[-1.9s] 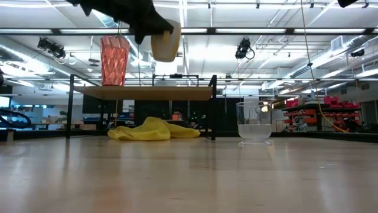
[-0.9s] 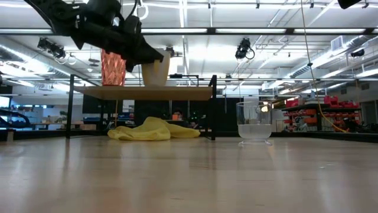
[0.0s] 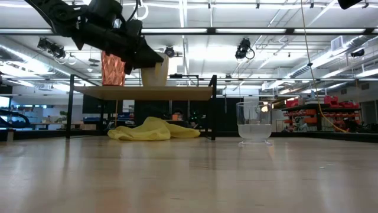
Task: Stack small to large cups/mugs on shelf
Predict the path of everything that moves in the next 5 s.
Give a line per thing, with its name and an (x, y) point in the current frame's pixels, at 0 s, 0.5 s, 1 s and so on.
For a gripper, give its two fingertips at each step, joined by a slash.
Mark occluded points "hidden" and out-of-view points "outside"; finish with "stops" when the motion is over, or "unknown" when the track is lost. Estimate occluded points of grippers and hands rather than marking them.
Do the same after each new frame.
robot's left gripper: (162, 65)/(163, 61) (160, 68)/(162, 63) (156, 65)/(159, 59) (152, 62)/(155, 55) (141, 69)/(144, 63) (120, 67)/(121, 61) (108, 53)/(109, 47) stops
robot's right gripper: outside outside outside outside outside (204, 3)/(203, 4) (172, 34)/(172, 34) (161, 59)/(161, 59) (162, 61)/(162, 61) (159, 56)/(159, 56) (158, 58)/(158, 58)

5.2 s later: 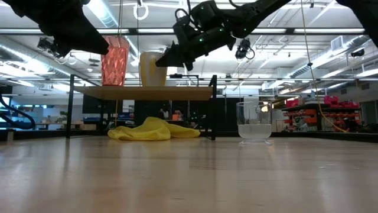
clear footed mug: (255, 122) (255, 122) (255, 122) (255, 122) (255, 122) (255, 122) (255, 122) (255, 122) (237, 122) (228, 121) (227, 121)
robot's left gripper: (107, 52)/(108, 46) (108, 52)/(108, 46) (108, 52)/(108, 46) (108, 52)/(108, 47) (107, 52)/(108, 47) (107, 52)/(108, 47) (107, 53)/(108, 48) (108, 63)/(109, 58) (108, 63)/(109, 58) (108, 67)/(109, 63) (109, 70)/(110, 67)
robot's right gripper: (155, 63)/(155, 63) (154, 59)/(154, 59) (154, 58)/(154, 58) (170, 50)/(170, 51) (232, 10)/(232, 13) (283, 37)/(283, 39) (279, 92)/(280, 92) (268, 109)/(269, 109) (258, 123)/(258, 123) (253, 103)/(253, 103) (257, 114)/(257, 114)

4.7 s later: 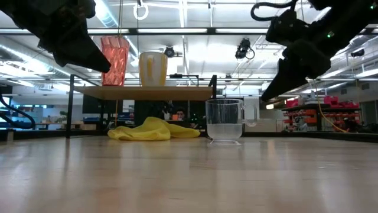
clear footed mug: (227, 121) (226, 121) (220, 121) (214, 121) (210, 121) stops
robot's left gripper: (108, 70)/(109, 67) (109, 70)/(110, 67) (110, 73)/(112, 69) (129, 103)/(131, 102) (169, 106)/(172, 104) (193, 112)/(196, 108) (214, 113)/(218, 110) stops
robot's right gripper: (262, 100)/(262, 100) (249, 117)/(249, 117) (236, 120)/(236, 120) (228, 113)/(228, 113) (223, 107)/(223, 107) (223, 107)/(223, 107) (215, 97)/(215, 97) (222, 105)/(222, 105) (219, 105)/(219, 106) (219, 104)/(219, 104) (217, 103)/(217, 103)

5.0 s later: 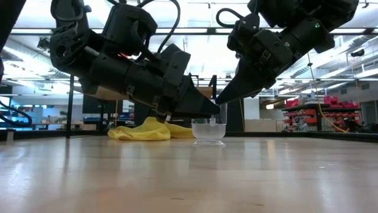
clear footed mug: (209, 121) (209, 121) (209, 119) (209, 117) (205, 95) (201, 73) (197, 51) (192, 61) (191, 66) (191, 68) (192, 70)
robot's left gripper: (215, 116)/(219, 112) (216, 114)/(217, 113) (217, 113)/(217, 113) (218, 107)/(218, 107) (221, 82)/(221, 82) (212, 44)/(212, 44) (203, 38)/(203, 38) (196, 50)/(196, 49) (195, 54)/(195, 54) (198, 65)/(198, 64) (197, 67)/(198, 65)
robot's right gripper: (217, 103)/(217, 103) (217, 103)/(217, 103) (222, 104)/(222, 104) (258, 75)/(258, 75) (264, 77)/(264, 77) (273, 79)/(273, 79) stops

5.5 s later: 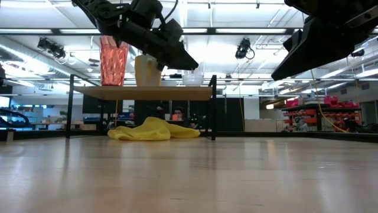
robot's left gripper: (195, 69)/(198, 66) (195, 68)/(199, 65) (193, 68)/(198, 66) (189, 66)/(195, 65) (188, 63)/(194, 62) (188, 60)/(195, 58) (187, 50)/(194, 49) (148, 40)/(153, 40) (118, 63)/(122, 63) (113, 75)/(118, 75) (114, 74)/(118, 75)
robot's right gripper: (275, 78)/(275, 78) (275, 78)/(275, 79) (275, 78)/(275, 79) (275, 78)/(275, 79) (275, 78)/(275, 79) (275, 78)/(275, 79) (275, 79)/(275, 79) (260, 71)/(260, 71) (214, 28)/(214, 28) (211, 69)/(211, 69) (205, 68)/(205, 68)

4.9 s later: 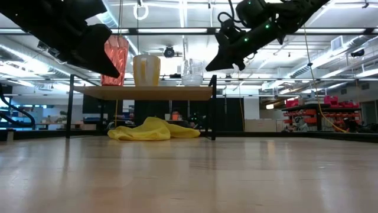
clear footed mug: (193, 73) (192, 73) (176, 74) stops
robot's left gripper: (114, 75)/(118, 75) (115, 74)/(118, 75) (116, 74)/(119, 74) (117, 74)/(120, 75) (117, 75)/(120, 75) (115, 79)/(119, 80) (117, 48)/(119, 48) outside outside outside outside
robot's right gripper: (206, 69)/(206, 69) (203, 66)/(203, 66) (193, 76)/(193, 76) (202, 52)/(202, 52) outside (291, 15)/(290, 17) outside outside outside outside outside

